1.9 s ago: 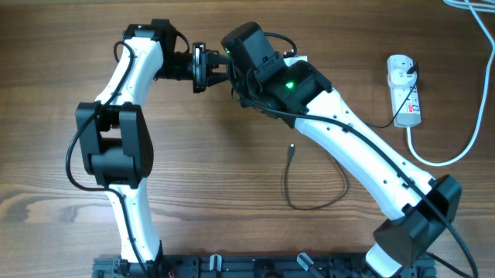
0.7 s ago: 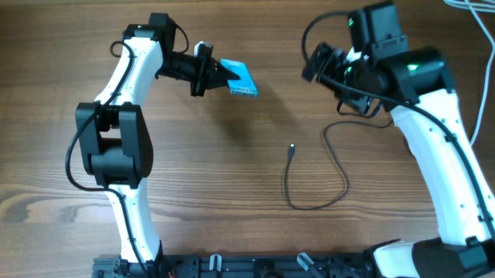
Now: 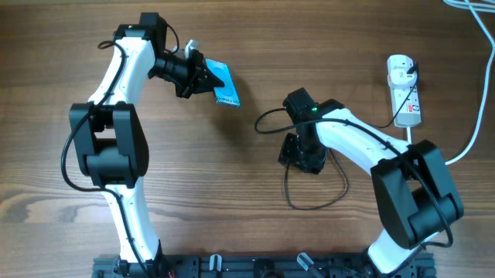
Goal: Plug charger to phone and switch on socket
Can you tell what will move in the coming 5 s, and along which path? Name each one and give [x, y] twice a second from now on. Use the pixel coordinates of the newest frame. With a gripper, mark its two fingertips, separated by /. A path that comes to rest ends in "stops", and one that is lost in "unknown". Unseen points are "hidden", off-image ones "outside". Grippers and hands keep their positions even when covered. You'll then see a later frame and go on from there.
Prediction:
blue Galaxy phone: [222, 83] [222, 83] [222, 83] [227, 75] [232, 68] [237, 60] [262, 72] [264, 73] [259, 60] [266, 65] [266, 66]
black charger cable: [339, 153] [339, 153] [339, 153] [335, 150] [332, 148] [328, 145] [328, 142] [326, 140] [326, 141] [325, 139] [324, 138]
robot's left gripper: [223, 86]/[223, 86] [223, 86]/[223, 86] [223, 86]/[223, 86] [223, 86]/[223, 86] [224, 84]/[224, 84] [237, 65]/[237, 65] [261, 77]/[261, 77] [263, 78]/[263, 78] [258, 65]/[258, 65] [266, 73]/[266, 73] [266, 74]/[266, 74]
robot's right gripper: [284, 164]/[304, 171] [286, 159]/[297, 163] [286, 157]/[296, 160] [290, 159]/[293, 160] [290, 159]/[291, 159] [267, 140]/[267, 140] [267, 134]/[268, 134] [266, 127]/[267, 127] [264, 132]/[264, 132] [262, 129]/[262, 129] [262, 124]/[262, 124]

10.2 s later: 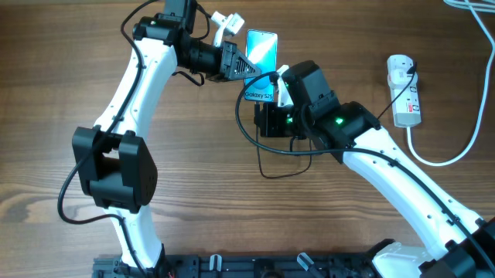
blue Galaxy phone: [261, 66] [260, 64] [258, 62] [258, 66] [229, 65] [160, 80] [150, 90] [152, 88] [156, 84] [179, 39] [214, 36]
black charger cable: [323, 135] [321, 134] [320, 134] [317, 135] [311, 135] [311, 135] [311, 135] [311, 135] [312, 136] [312, 126] [312, 119]
robot's left gripper: [260, 73]/[260, 73] [259, 72]/[259, 72] [258, 70]/[258, 70] [257, 73]/[258, 73] [233, 71]/[233, 71] [164, 82]/[165, 82] [150, 91]/[150, 91] [150, 91]/[150, 91] [152, 90]/[152, 90] [185, 38]/[185, 38] [225, 45]/[225, 45]
robot's right gripper: [258, 118]/[258, 118] [256, 116]/[257, 116] [255, 114]/[255, 114] [255, 100]/[257, 100] [255, 102]/[269, 103] [223, 125]/[241, 123] [225, 124]/[236, 124] [226, 128]/[235, 127] [233, 130]/[234, 130] [231, 103]/[232, 103] [231, 97]/[231, 97]

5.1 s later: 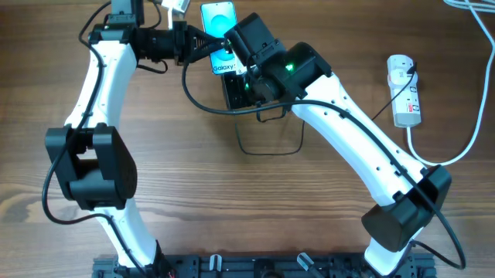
blue Galaxy phone: [221, 38] [221, 37] [220, 36] [220, 36] [220, 41] [220, 54] [245, 91] [258, 103] [261, 101] [263, 102] [263, 105]
black charger cable: [312, 117] [311, 117] [310, 116] [310, 115] [310, 117] [310, 122] [316, 136] [319, 140] stops
robot's left gripper: [222, 44]/[222, 44] [221, 43]/[221, 43] [221, 42]/[221, 42] [221, 42]/[221, 42] [221, 42]/[221, 42] [223, 54]/[223, 54] [255, 107]/[255, 107] [256, 104]/[257, 104] [262, 105]/[262, 105] [263, 107]/[264, 106] [263, 110]/[265, 110]
robot's right gripper: [232, 94]/[233, 94] [231, 94]/[231, 94] [232, 91]/[232, 91] [231, 90]/[231, 90] [230, 88]/[231, 88] [221, 97]/[256, 93] [237, 112]/[278, 109] [267, 95]/[307, 97] [274, 84]/[313, 87] stops

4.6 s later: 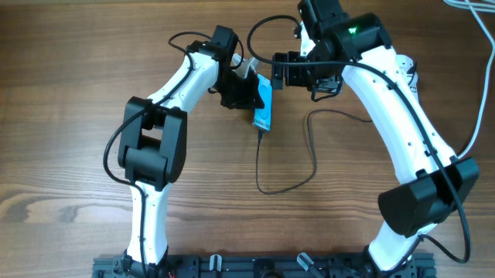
robot's left gripper: [263, 107]/[264, 106] [263, 110]/[265, 110] [259, 111]/[265, 109] [251, 114]/[261, 112] [243, 116]/[254, 114] [167, 65]/[206, 58] stops
robot's right gripper: [273, 83]/[313, 86] [273, 83]/[313, 86] [273, 83]/[313, 86] [275, 90]/[314, 93] [279, 96]/[319, 99] [342, 86]/[381, 100] [427, 73]/[457, 104] [439, 68]/[466, 97] [429, 88]/[455, 114] [422, 86]/[446, 112] [418, 90]/[441, 116]

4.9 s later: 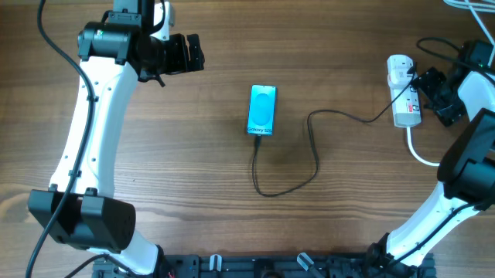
robot's right gripper: [418, 89]/[441, 115] [417, 90]/[440, 117] [416, 90]/[439, 116] [409, 92]/[432, 117] [429, 93]/[453, 124] [402, 92]/[437, 122] [415, 151]/[456, 183] [415, 152]/[456, 184] [376, 161]/[424, 159] [336, 171]/[379, 146] [332, 158]/[373, 136]

